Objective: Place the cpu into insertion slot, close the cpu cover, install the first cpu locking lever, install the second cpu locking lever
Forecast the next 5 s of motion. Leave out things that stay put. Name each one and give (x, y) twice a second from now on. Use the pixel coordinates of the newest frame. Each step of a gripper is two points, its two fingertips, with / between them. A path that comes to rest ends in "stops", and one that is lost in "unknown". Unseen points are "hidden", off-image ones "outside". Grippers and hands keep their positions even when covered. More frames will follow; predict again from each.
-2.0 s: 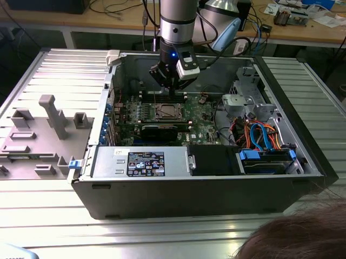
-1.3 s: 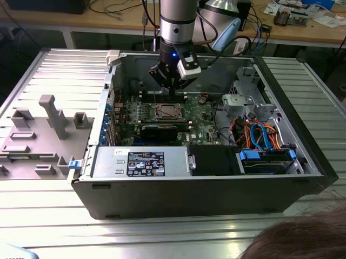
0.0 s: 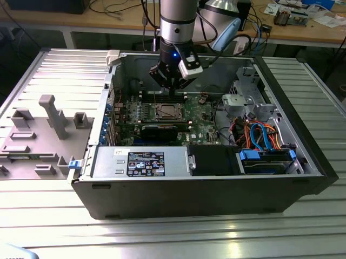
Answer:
gripper: (172, 98)/(171, 98) (172, 97)/(171, 97) (171, 96)/(171, 96) (171, 96)/(171, 96) (171, 96)/(171, 96) (167, 96)/(167, 96) (163, 96)/(162, 96) (160, 96)/(159, 96) (157, 96)/(157, 96) (152, 96)/(152, 96) (150, 94)/(149, 94)

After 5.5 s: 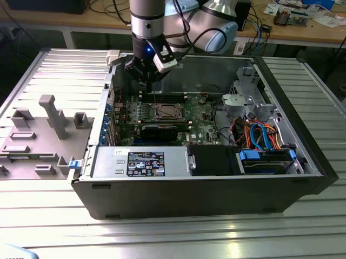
metal cpu locking lever: (155, 96) (155, 96) (156, 96) (160, 97) (165, 98) stops
gripper: (149, 91)/(149, 91) (150, 90)/(150, 90) (152, 91)/(151, 91) (153, 91)/(153, 91) (154, 91)/(154, 91) (155, 91)/(154, 91) (155, 91)/(154, 91) (155, 91)/(155, 91) (156, 91)/(156, 91) (158, 95)/(158, 95) (159, 98)/(159, 98)

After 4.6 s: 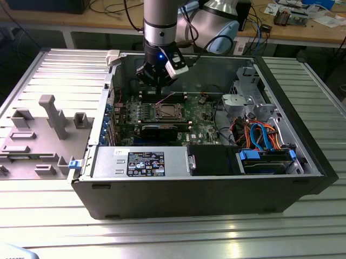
gripper: (159, 96)/(159, 96) (159, 98)/(159, 98) (160, 99)/(160, 99) (163, 100)/(163, 100) (165, 102)/(165, 102) (166, 102)/(166, 102) (168, 103)/(167, 103) (168, 103)/(168, 103) (169, 103)/(169, 103) (171, 103)/(171, 103) (173, 103)/(173, 103)

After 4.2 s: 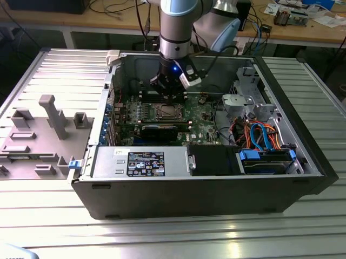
gripper: (169, 103)/(169, 103) (172, 103)/(172, 103) (174, 104)/(174, 104) (175, 103)/(174, 103) (175, 101)/(175, 101) (175, 102)/(175, 102) (176, 106)/(175, 106) (176, 109)/(176, 109) stops

